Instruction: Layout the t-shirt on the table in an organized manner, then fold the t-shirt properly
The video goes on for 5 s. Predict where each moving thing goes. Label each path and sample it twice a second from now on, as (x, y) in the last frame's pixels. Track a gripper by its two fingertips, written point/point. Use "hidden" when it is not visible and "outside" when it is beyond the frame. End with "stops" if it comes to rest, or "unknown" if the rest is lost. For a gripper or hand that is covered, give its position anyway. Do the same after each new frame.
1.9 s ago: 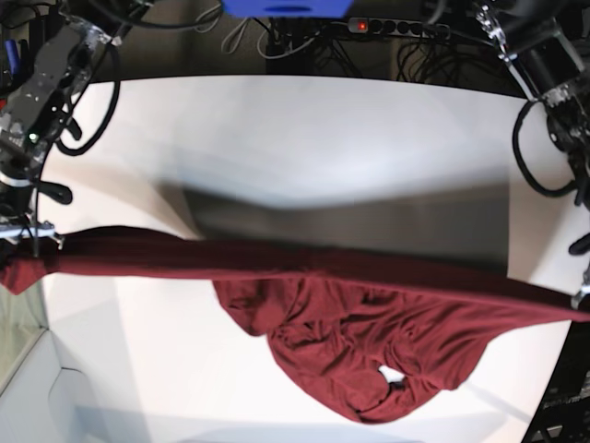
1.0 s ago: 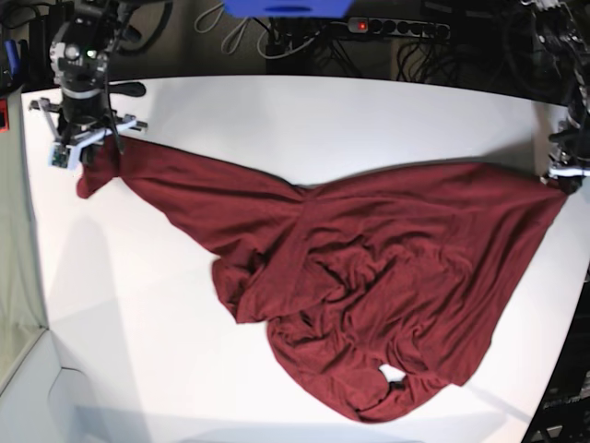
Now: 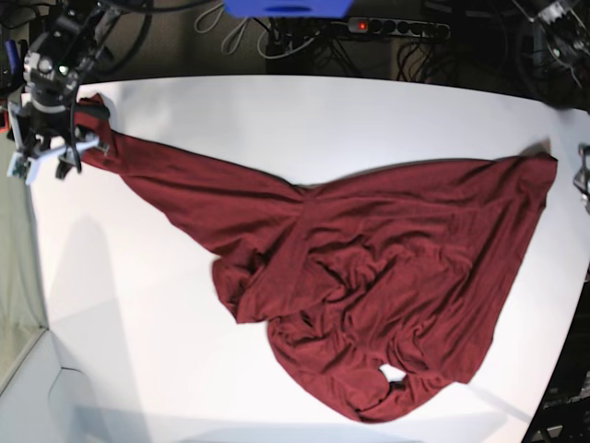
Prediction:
dark red long-sleeve shirt: (363, 256) (363, 256) (364, 254) (364, 252) (365, 249) (364, 247) (360, 239) (358, 235) (357, 234) (357, 231) (366, 216)
robot's left gripper: outside (533, 225)/(510, 241) (547, 196)/(524, 210) (553, 193)/(529, 207) (539, 228)/(516, 244) (540, 219)/(519, 236) (546, 212)/(523, 228) (559, 242)/(535, 257) (545, 200)/(522, 215) (546, 193)/(523, 207) (547, 187)/(523, 201)
robot's right gripper: (62, 183)/(37, 171) (156, 286)/(126, 283) (241, 295)/(212, 299) (266, 286)/(233, 290) (240, 232)/(210, 236) (224, 178)/(195, 184) (249, 106)/(219, 120) (255, 176)/(224, 193) (291, 297)/(261, 309) (262, 245)/(236, 257) (251, 163)/(224, 178)

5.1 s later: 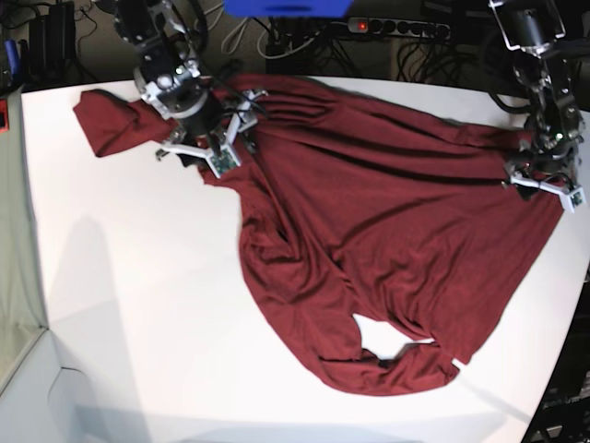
dark red long-sleeve shirt: (369, 212) (369, 209) (369, 209) (369, 209) (364, 213) (336, 228) (302, 239) (295, 241) stops
robot's left gripper: (547, 186)/(523, 199) (538, 239)/(514, 253) (534, 224)/(510, 238) (534, 221)/(510, 235) (534, 216)/(510, 230) (504, 217)/(477, 230) (489, 218)/(461, 231) (476, 242)/(450, 257) (466, 242)/(462, 244) (460, 252)/(460, 252) (478, 282)/(477, 282)
robot's right gripper: (250, 154)/(223, 169) (249, 252)/(217, 265) (295, 232)/(267, 245) (285, 236)/(265, 245) (228, 260)/(226, 261) (134, 344)/(132, 344) (117, 335)/(115, 335) (119, 329)/(117, 328) (121, 329)/(118, 328) (121, 329)/(119, 328) (128, 329)/(126, 329)

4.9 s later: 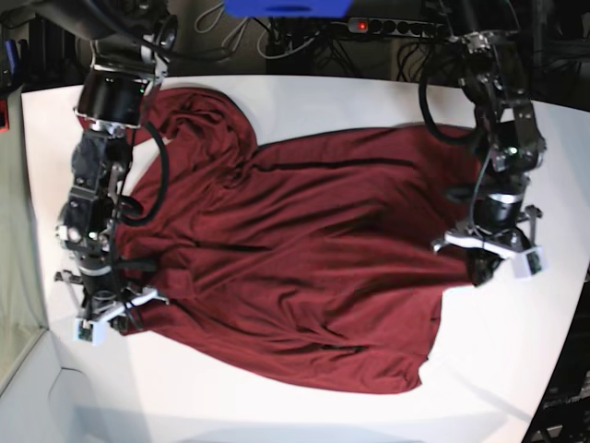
dark red long-sleeve shirt: (295, 241) (292, 240) (290, 239) (290, 238) (292, 236) (294, 233) (295, 232) stops
robot's left gripper: (477, 286)/(476, 286) (462, 236)/(461, 236) (436, 187)/(435, 187) (440, 150)/(439, 150) (401, 125)/(400, 125) (389, 96)/(388, 96) (418, 101)/(388, 98) (479, 249)/(452, 261) (468, 288)/(438, 298) (470, 301)/(441, 308) (450, 319)/(418, 320)
robot's right gripper: (125, 330)/(123, 329) (128, 329)/(126, 329) (128, 328)/(126, 327) (132, 329)/(130, 328) (134, 329)/(132, 328) (140, 331)/(138, 331) (143, 332)/(141, 332) (141, 333)/(139, 332) (149, 334)/(147, 333) (150, 333)/(148, 333) (158, 334)/(156, 334)

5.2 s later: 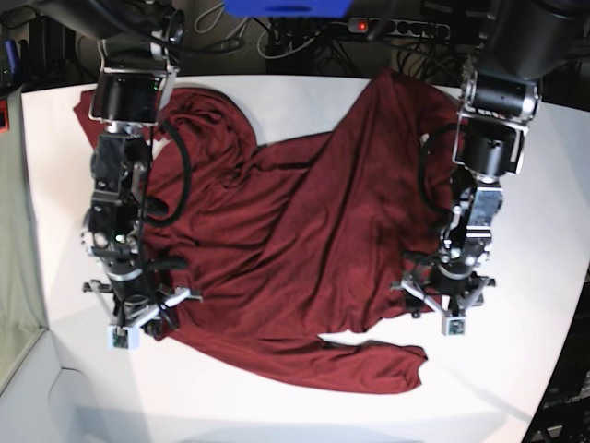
robot's left gripper: (444, 317)/(414, 318) (448, 305)/(421, 307) (439, 306)/(435, 307) (478, 363)/(475, 364) (510, 428)/(506, 430) (500, 321)/(481, 327) (461, 292)/(441, 295) (444, 246)/(426, 247) (439, 191)/(419, 192) (475, 212)/(459, 220) (476, 234)/(459, 241)
robot's right gripper: (158, 334)/(155, 334) (158, 335)/(155, 334) (151, 332)/(149, 332) (138, 348)/(136, 348) (138, 373)/(135, 373) (143, 371)/(140, 370) (145, 364)/(142, 364) (141, 370)/(139, 370) stops

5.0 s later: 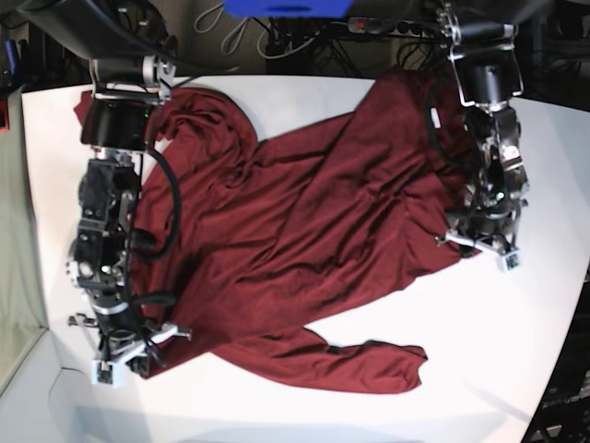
dark red long-sleeve shirt: (296, 224) (306, 229) (317, 245) (326, 279) (319, 304) (306, 328) (293, 353) (295, 343) (293, 328) (288, 309) (286, 297)
robot's left gripper: (476, 236)/(460, 243) (474, 271)/(472, 272) (502, 367)/(500, 368) (521, 422)/(519, 423) outside outside outside outside outside (516, 436)/outside (509, 376)/(475, 391)
robot's right gripper: (145, 373)/(142, 372) (146, 373)/(143, 372) (143, 384)/(140, 384) (140, 382)/(138, 382) (112, 393)/(110, 393) outside outside outside (94, 441)/(92, 441) (120, 411)/(106, 407) (129, 396)/(104, 389)

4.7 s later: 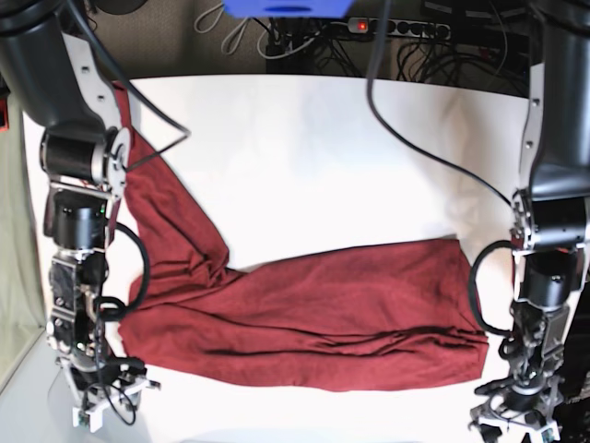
dark red long-sleeve shirt: (286, 297) (286, 297) (286, 297) (286, 297) (287, 297) (293, 295) (298, 293) (302, 283) (308, 276) (315, 278) (330, 276)
robot's left gripper: (522, 429)/outside (499, 343)/(463, 354) (495, 244)/(459, 252) (472, 250)/(435, 257) (448, 254)/(447, 254) (480, 278)/(478, 278) (503, 267)/(501, 267) (509, 240)/(508, 241) (510, 233)/(509, 234) (508, 221)/(506, 222) (515, 236)/(514, 237)
robot's right gripper: (134, 409)/(110, 401) (127, 382)/(101, 377) (134, 322)/(107, 320) (150, 277)/(123, 275) (153, 263)/(126, 262) (170, 222)/(151, 220) (170, 191)/(168, 190) (181, 136)/(179, 136) (170, 114)/(168, 115) (169, 211)/(166, 211) (309, 186)/(307, 187)

